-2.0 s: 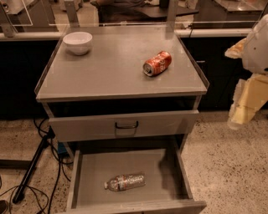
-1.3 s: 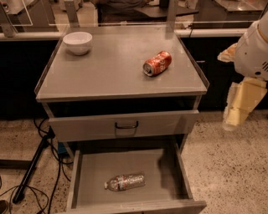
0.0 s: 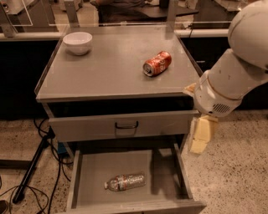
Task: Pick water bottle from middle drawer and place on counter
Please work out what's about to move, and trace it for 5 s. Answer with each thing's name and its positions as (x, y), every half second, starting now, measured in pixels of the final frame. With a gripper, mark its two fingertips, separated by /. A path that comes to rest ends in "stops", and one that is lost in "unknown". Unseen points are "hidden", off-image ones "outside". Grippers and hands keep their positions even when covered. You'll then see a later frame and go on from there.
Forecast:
robot gripper: (193, 155)/(184, 91) (183, 163)/(174, 102) (177, 167)/(169, 108) (171, 171)/(162, 113) (167, 173)/(158, 117) (161, 176)/(154, 121) (156, 176)/(150, 123) (152, 177)/(146, 126) (147, 180)/(143, 130) (141, 185)/(140, 136) (134, 190)/(135, 143)

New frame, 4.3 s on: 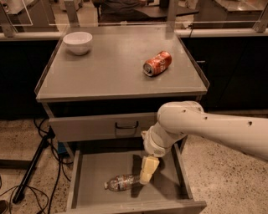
robot gripper: (143, 183)/(142, 133) (136, 188)/(137, 141) (134, 190)/(135, 143) (131, 197)/(134, 152) (130, 199)/(133, 154) (130, 197)/(132, 154) (130, 196)/(131, 155) (129, 197)/(131, 157) (127, 197)/(129, 159) (126, 192)/(128, 164) (126, 185)/(127, 171)

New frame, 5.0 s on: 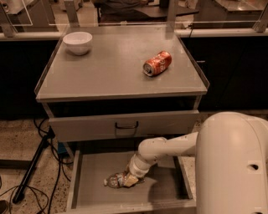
clear plastic water bottle: (125, 179) (125, 179) (126, 178) (130, 172) (131, 169) (133, 168) (136, 166) (136, 163) (134, 161) (131, 158) (132, 151)
robot gripper: (126, 185)/(127, 171) (126, 185)/(127, 171) (127, 183)/(129, 171) (130, 178)/(131, 166) (131, 175)/(132, 163) (132, 174)/(133, 162) (134, 173)/(135, 160) (135, 171)/(136, 157) (133, 169)/(133, 155) (130, 165)/(131, 151) (131, 159)/(132, 145)

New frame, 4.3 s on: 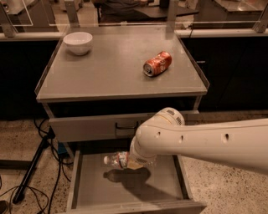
clear plastic water bottle: (131, 160) (132, 153) (132, 147) (134, 139) (134, 130) (134, 130) (135, 127) (135, 124) (134, 113) (133, 105) (132, 97)
robot gripper: (130, 168)/(131, 153) (131, 161)/(132, 147) (131, 155)/(132, 141) (132, 147)/(133, 133) (133, 139)/(134, 124) (133, 139)/(134, 124) (134, 136)/(135, 121) (133, 133)/(134, 117) (133, 122)/(134, 106) (132, 113)/(133, 98) (131, 105)/(131, 90)

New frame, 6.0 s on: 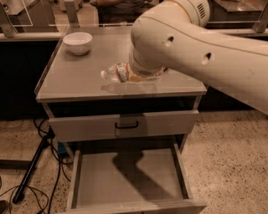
clear plastic water bottle: (133, 72) (125, 69) (117, 65) (110, 62) (105, 62) (100, 63) (97, 65) (94, 69) (91, 73) stops
robot gripper: (131, 80)/(132, 65) (124, 76)/(125, 61) (117, 72)/(118, 57) (111, 70)/(111, 54) (106, 70)/(107, 54) (101, 69)/(102, 54) (97, 72)/(99, 56) (95, 75)/(97, 60) (92, 79)/(94, 63) stops

